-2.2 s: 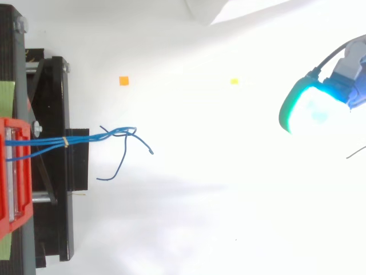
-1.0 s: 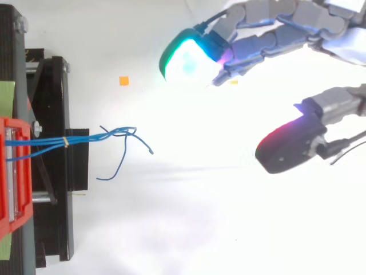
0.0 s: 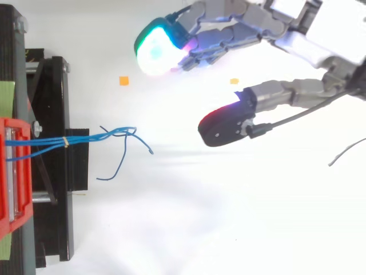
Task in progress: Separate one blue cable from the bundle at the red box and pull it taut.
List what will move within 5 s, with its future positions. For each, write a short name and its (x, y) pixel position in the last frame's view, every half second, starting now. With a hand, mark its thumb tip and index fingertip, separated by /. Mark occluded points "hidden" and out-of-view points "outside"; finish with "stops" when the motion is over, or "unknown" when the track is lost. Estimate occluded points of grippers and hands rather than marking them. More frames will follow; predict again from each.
blue cable: (74, 137) (74, 137) (74, 137) (74, 137) (74, 137) (74, 137) (74, 137) (74, 137) (76, 139) (80, 143) (82, 148)
blue cable: (89, 143) (89, 143) (89, 143) (89, 143) (89, 143) (89, 143) (89, 143) (89, 143) (90, 144) (94, 147) (97, 152)
blue cable: (81, 143) (81, 143) (81, 143) (81, 143) (81, 143) (81, 143) (81, 143) (81, 143) (83, 144) (86, 148) (89, 153)
robot hand with glowing fingertips: (198, 125)/(149, 72) (180, 134)/(131, 83) (155, 148)/(107, 98) (141, 163)/(90, 114) (128, 176)/(77, 132) (121, 176)/(73, 140) (115, 180)/(73, 152) (110, 186)/(72, 166) (110, 180)/(78, 164) (107, 177)/(80, 166) (100, 168)/(79, 171)

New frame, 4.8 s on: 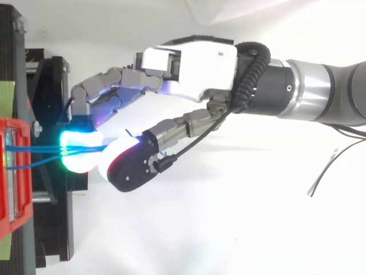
blue cable: (82, 147) (82, 150) (80, 152) (83, 158) (81, 158) (81, 163) stops
blue cable: (96, 151) (97, 154) (93, 158) (95, 164) (94, 164) (91, 170) (88, 175) (87, 174) (85, 177) (89, 175) (88, 175)
blue cable: (88, 152) (90, 155) (85, 160) (89, 168) (86, 168) (85, 175) (86, 180) (85, 179) (84, 186) stops
robot hand with glowing fingertips: (105, 175)/(79, 170) (95, 164)/(78, 173) (90, 176)/(71, 176) (96, 194)/(74, 182) (93, 183)/(72, 182) (93, 195)/(75, 189) (95, 203)/(76, 193) (87, 194)/(75, 192) (91, 204)/(73, 192) (93, 205)/(75, 191) (88, 198)/(78, 191)

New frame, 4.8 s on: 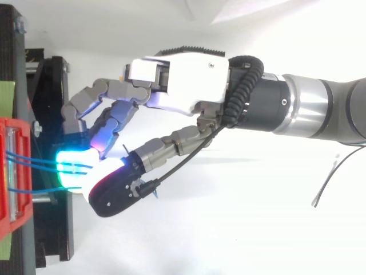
blue cable: (81, 165) (81, 165) (82, 165) (83, 168) (84, 172) (83, 169) (85, 169) (91, 167) (88, 168) stops
blue cable: (89, 174) (88, 175) (88, 175) (86, 176) (86, 181) (86, 180) (86, 184) (86, 191) (86, 190) (84, 192) (83, 192)
blue cable: (85, 187) (82, 191) (80, 191) (80, 188) (80, 188) (80, 190) (81, 192) (81, 197) stops
robot hand with glowing fingertips: (88, 198)/(77, 191) (90, 198)/(79, 191) (85, 189)/(82, 190) (81, 183)/(84, 187) (88, 197)/(84, 187) (87, 199)/(84, 189) (90, 204)/(85, 190) (98, 213)/(88, 189) (98, 212)/(88, 189) (98, 214)/(88, 191) (92, 203)/(88, 192)

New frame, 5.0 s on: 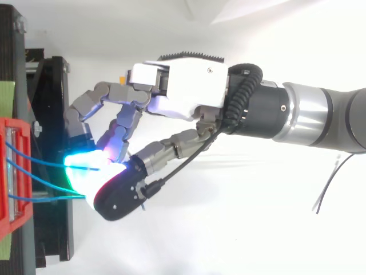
blue cable: (86, 168) (86, 168) (86, 169) (86, 170) (85, 170) (85, 171) (85, 171) (84, 172) (83, 177) (81, 187) (103, 182)
blue cable: (83, 192) (82, 193) (81, 194) (80, 194) (79, 194) (78, 195) (78, 196) (77, 197) (75, 201) (74, 207) (100, 202)
blue cable: (81, 197) (81, 196) (81, 196) (81, 196) (80, 196) (79, 196) (80, 197) (81, 198) (81, 204) (80, 213) (79, 222)
robot hand with glowing fingertips: (92, 203)/(88, 192) (89, 192)/(90, 193) (86, 184)/(89, 194) (82, 183)/(88, 195) (84, 192)/(81, 194) (85, 198)/(77, 194) (85, 202)/(79, 195) (82, 198)/(78, 197) (81, 200)/(81, 203) (86, 211)/(89, 213) (112, 207)/(120, 209)

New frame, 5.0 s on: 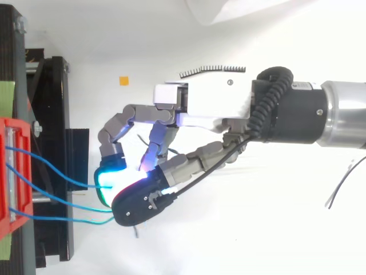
blue cable: (103, 182) (123, 181) (138, 181) (137, 188) (136, 188) (134, 188) (132, 187) (136, 184) (140, 176) stops
blue cable: (100, 202) (115, 203) (116, 196) (70, 171) (87, 185) (81, 184) (66, 172) (76, 164) (74, 176) (73, 172) (75, 167)
robot hand with glowing fingertips: (112, 207)/(120, 209) (144, 209)/(149, 210) (171, 212)/(172, 212) (172, 219)/(167, 218) (171, 221)/(164, 220) (170, 222)/(161, 221) (172, 223)/(160, 221) (170, 218)/(158, 217) (168, 205)/(157, 207) (165, 202)/(154, 206) (163, 202)/(153, 205)

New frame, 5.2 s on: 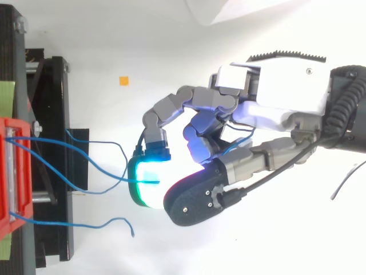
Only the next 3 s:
blue cable: (138, 176) (135, 181) stops
blue cable: (77, 164) (73, 170) stops
robot hand with glowing fingertips: (163, 203)/(153, 206) (163, 210)/(153, 211) stops

